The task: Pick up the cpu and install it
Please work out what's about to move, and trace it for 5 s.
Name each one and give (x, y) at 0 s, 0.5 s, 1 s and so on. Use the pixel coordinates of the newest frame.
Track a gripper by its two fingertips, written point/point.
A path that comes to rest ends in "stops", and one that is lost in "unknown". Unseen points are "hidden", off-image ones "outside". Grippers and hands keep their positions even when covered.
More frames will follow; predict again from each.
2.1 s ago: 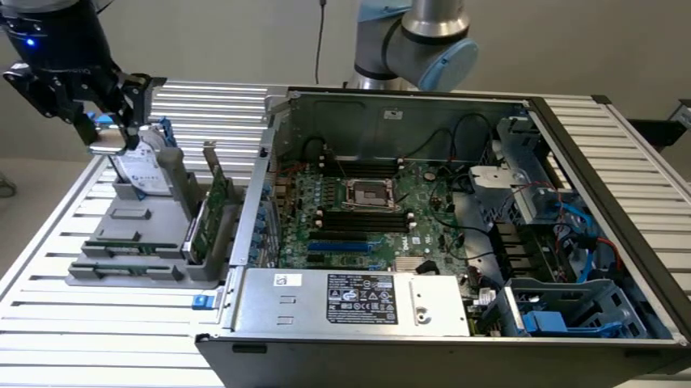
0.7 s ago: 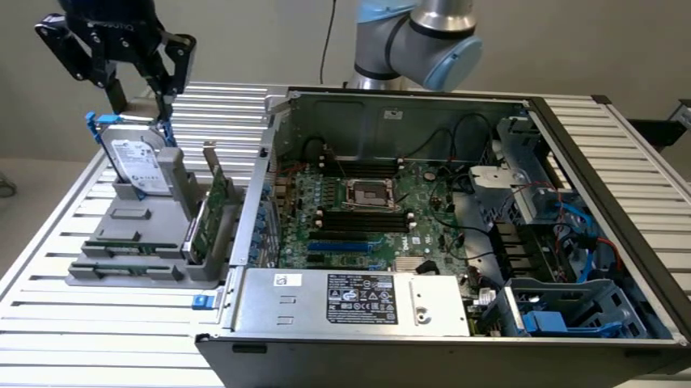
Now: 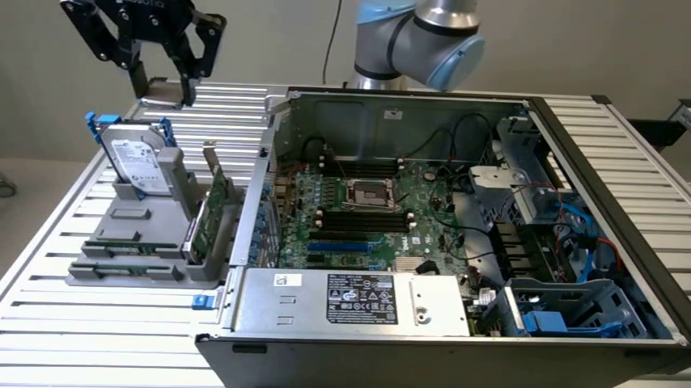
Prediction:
square silver CPU: (164, 95) (180, 86) (197, 78) (215, 73) (235, 72) (257, 74) (280, 78) (302, 82) (323, 85) (343, 87) (363, 88)
gripper: (188, 103)/(147, 97) (204, 94)/(162, 88) (220, 86)/(178, 79) (238, 81)/(196, 73) (258, 80)/(216, 72) (279, 82)/(237, 74) (300, 87)/(259, 79) (321, 91)/(281, 83) (342, 93)/(303, 86) (361, 95)/(324, 88) (378, 97)/(342, 90)

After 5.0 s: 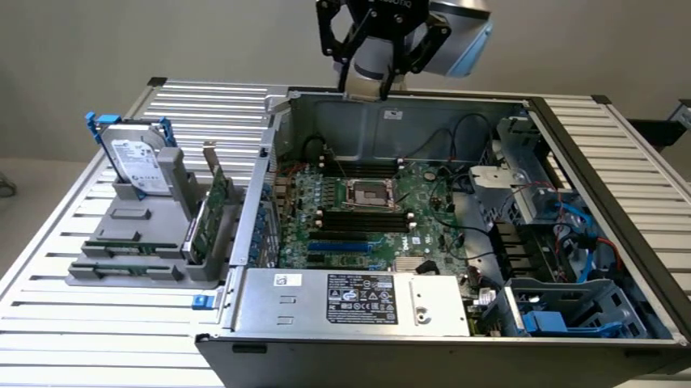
square silver CPU: (363, 88) (368, 87) (372, 84) (373, 81) (375, 80) (376, 82) (378, 85) (378, 91) stops
gripper: (378, 97)/(342, 90) (386, 96)/(351, 89) (387, 91)/(354, 85) (388, 87)/(356, 81) (390, 84)/(359, 79) (392, 85)/(361, 82) (392, 90)/(361, 87) (392, 95)/(362, 92) stops

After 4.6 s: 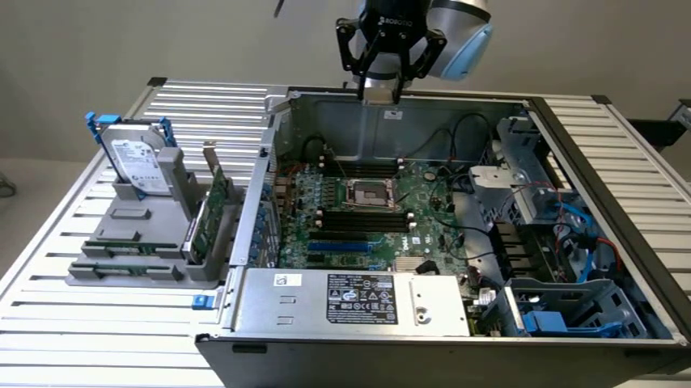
square silver CPU: (378, 96) (378, 96) (377, 96) (377, 97) (376, 99) (376, 101) (376, 102) (375, 106) (374, 112) (374, 118) (374, 122)
gripper: (392, 100)/(362, 98) (392, 100)/(362, 98) (392, 101)/(362, 98) (392, 103)/(362, 98) (392, 105)/(361, 99) (391, 107)/(362, 100) (391, 110)/(362, 101) (390, 112)/(362, 102) (389, 118)/(363, 106) (386, 127)/(365, 113) (385, 131)/(366, 116)

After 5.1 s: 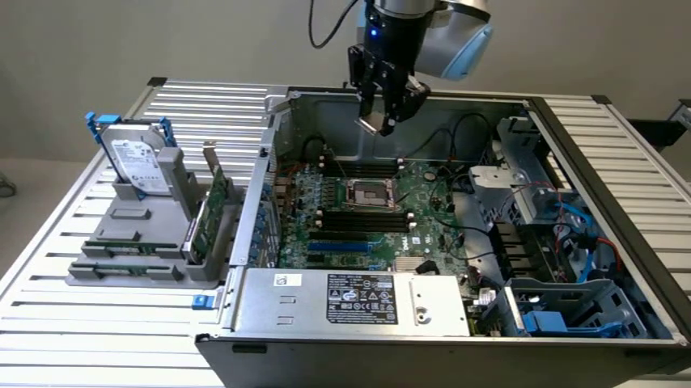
square silver CPU: (374, 123) (374, 126) (374, 129) (374, 131) (374, 132) (375, 133) stops
gripper: (385, 132)/(366, 116) (384, 136)/(367, 120) (383, 140)/(368, 123) (382, 142)/(370, 124) (382, 142)/(371, 124) (382, 144)/(372, 125) (382, 144)/(373, 126) stops

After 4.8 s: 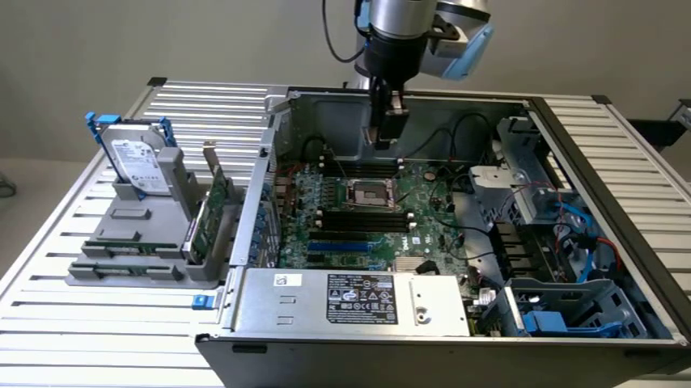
square silver CPU: (378, 136) (379, 137) (380, 138) (381, 141) (380, 146) (379, 149) (378, 153) (377, 157) (377, 160) (377, 164) (377, 168)
gripper: (381, 147)/(376, 128) (381, 147)/(378, 128) (381, 149)/(378, 129) (381, 152)/(378, 132) (380, 156)/(378, 136) (377, 161)/(376, 141) (375, 165)/(374, 145) (374, 169)/(374, 149) (375, 173)/(374, 154) (375, 177)/(375, 157) (376, 180)/(375, 160)

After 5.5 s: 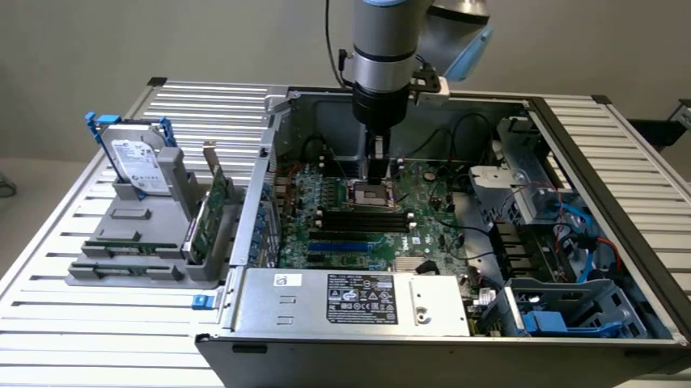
square silver CPU: (375, 171) (373, 174) (373, 176) (372, 179) (372, 182) (372, 185) (371, 187) stops
gripper: (374, 182)/(374, 162) (373, 184)/(372, 164) (372, 186)/(371, 166) (373, 188)/(371, 168) (373, 191)/(371, 171) (372, 195)/(370, 175) (372, 199)/(370, 178) stops

